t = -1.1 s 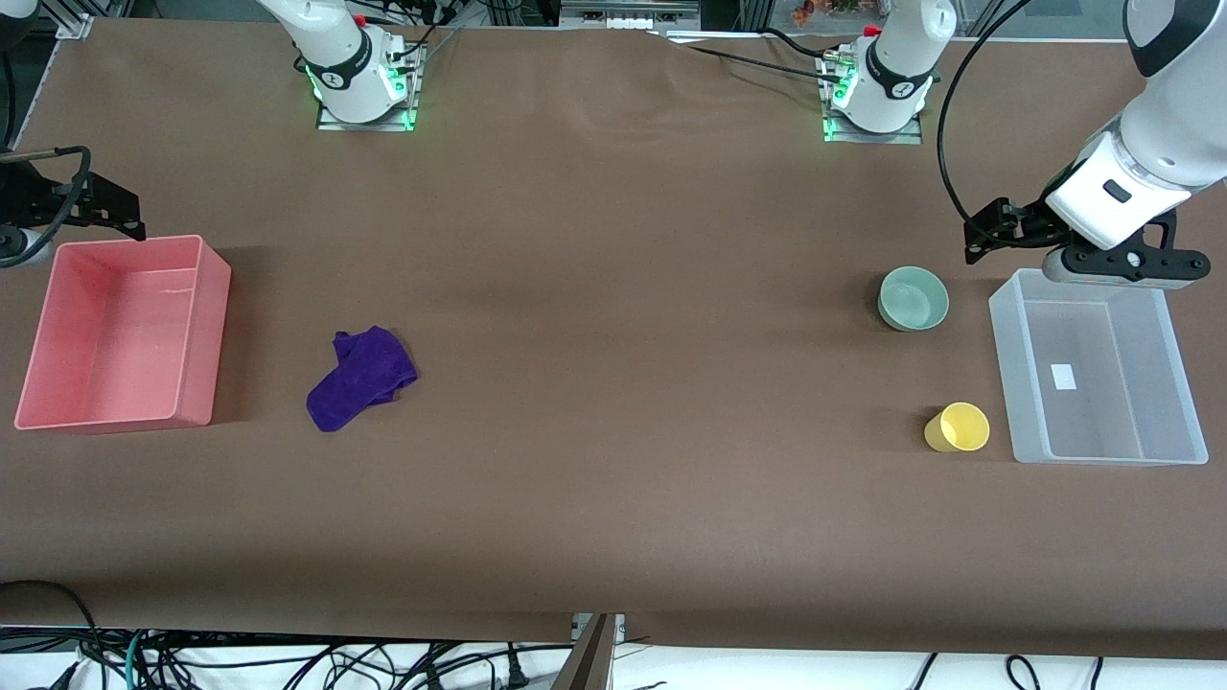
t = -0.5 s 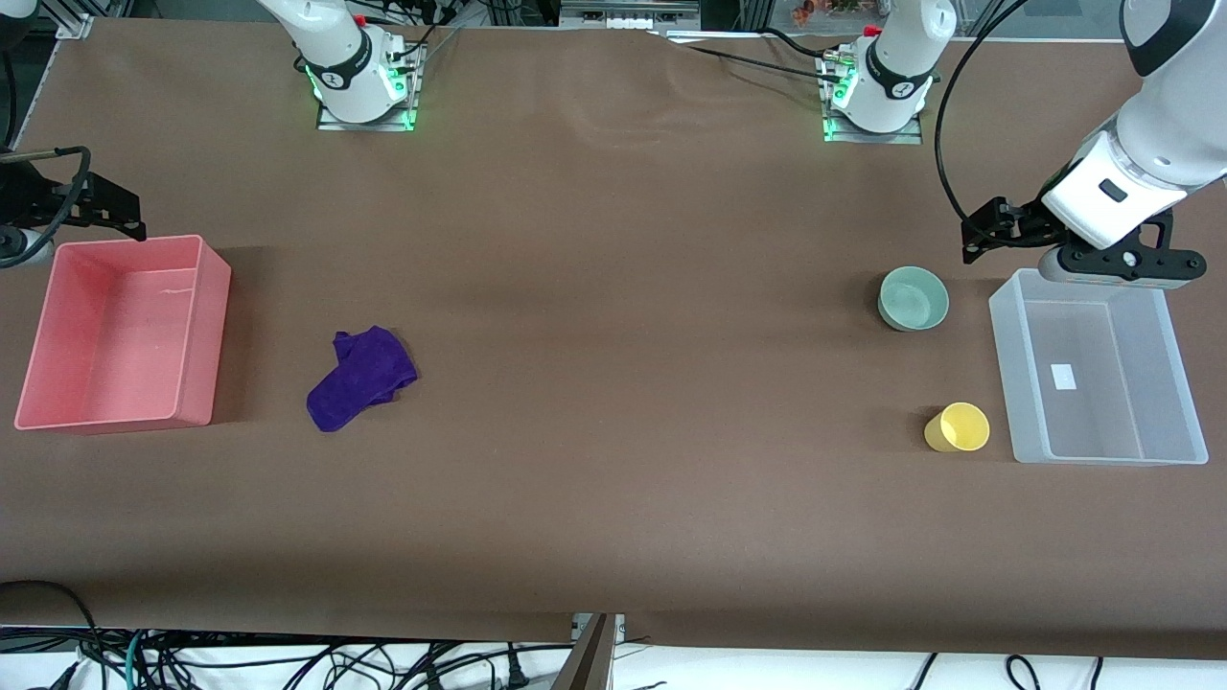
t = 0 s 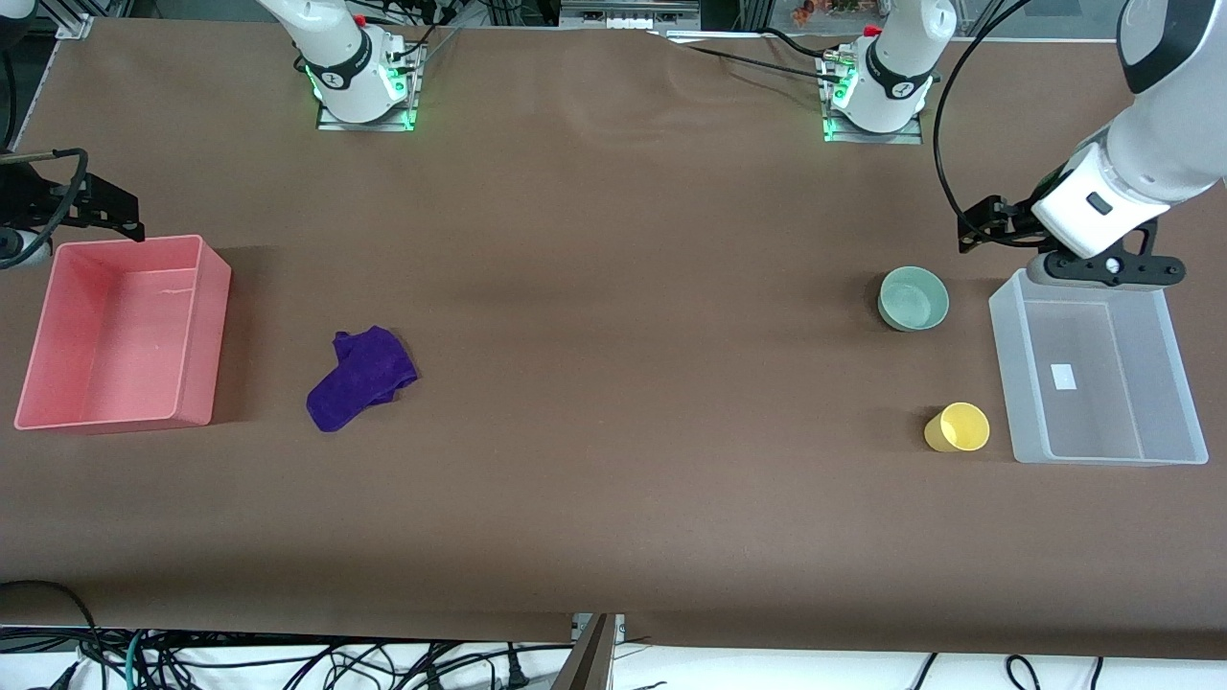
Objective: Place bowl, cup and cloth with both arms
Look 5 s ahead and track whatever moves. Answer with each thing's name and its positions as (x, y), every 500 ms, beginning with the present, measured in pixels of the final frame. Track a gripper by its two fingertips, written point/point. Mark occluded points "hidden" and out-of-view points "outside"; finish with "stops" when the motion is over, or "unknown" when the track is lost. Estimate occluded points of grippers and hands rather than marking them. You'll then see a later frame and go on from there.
green bowl: (913, 299) (913, 299) (913, 299) (912, 298) (911, 296) (1011, 287) (1113, 308) (1096, 332) (1080, 359) stops
purple cloth: (360, 378) (360, 378) (360, 378) (360, 378) (360, 378) (360, 378) (360, 382) (341, 379) (301, 363) (138, 304) (90, 297)
robot's left gripper: (964, 246)/(1036, 251) (958, 256)/(1023, 274) (945, 282)/(993, 313) (914, 296)/(954, 326) (923, 312)/(933, 321) (971, 307)/(972, 308) (1136, 332)/(1137, 334) (1129, 357)/(1131, 359) (1104, 377)/(1106, 379) (1107, 375)/(1141, 397) (1059, 375)/(1113, 411)
robot's right gripper: (52, 247)/(137, 234) (53, 248)/(138, 236) (62, 255)/(145, 242) (114, 292)/(188, 277) (215, 331)/(274, 322) (310, 351)/(360, 349) (353, 356)/(395, 353) (367, 361)/(373, 360) (296, 343)/(301, 343) (104, 277)/(110, 276) (63, 277)/(69, 275)

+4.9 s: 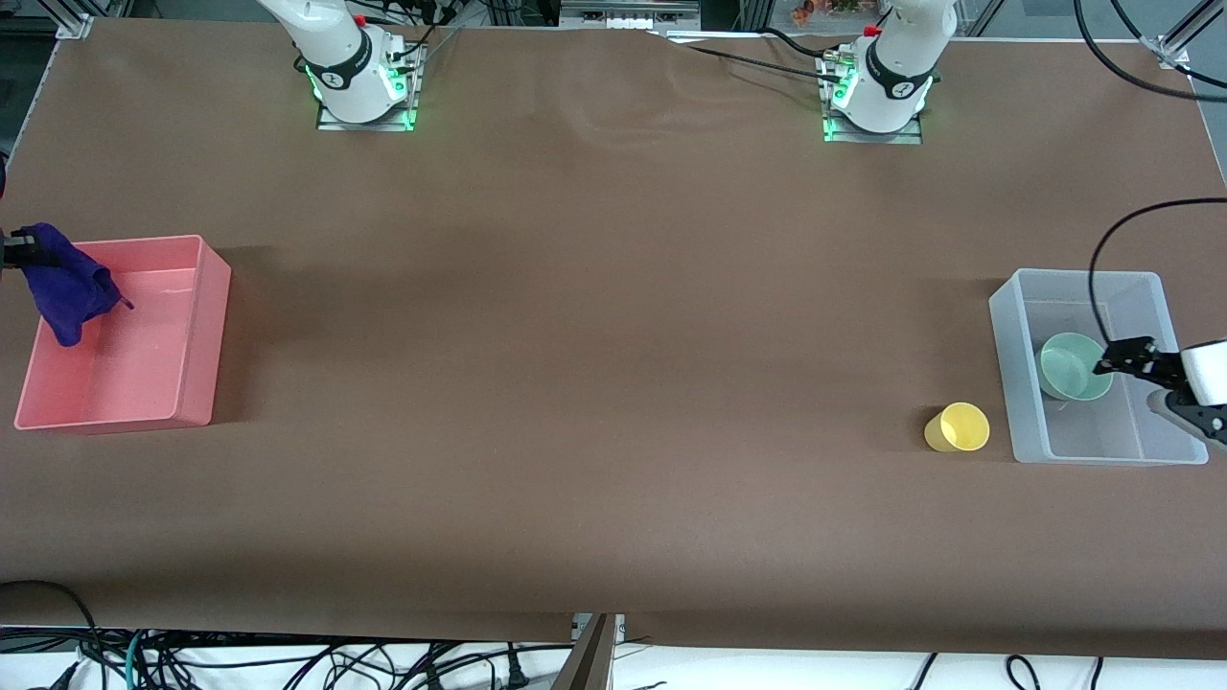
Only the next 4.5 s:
yellow cup: (957, 427) (957, 427) (953, 427) (958, 427) (1039, 375) (1108, 338) (1079, 350) stops
purple cloth: (69, 286) (141, 324) (154, 335) stops
robot's left gripper: (1095, 370)/(1149, 404) (978, 398)/(1026, 440) (960, 428)/(996, 462) (974, 441)/(978, 445) (1071, 383)/(1073, 384) (1127, 350)/(1129, 351) (1098, 361)/(1105, 368) (1100, 333)/(1146, 369) (1037, 280)/(1110, 307) (1003, 282)/(1077, 296)
robot's right gripper: (50, 263)/(56, 262) (125, 307)/(130, 306) (146, 316)/(161, 313) (59, 310)/(116, 294) (100, 303)/(166, 290) (99, 280)/(173, 268) (54, 249)/(136, 239) (69, 222)/(150, 219) stops

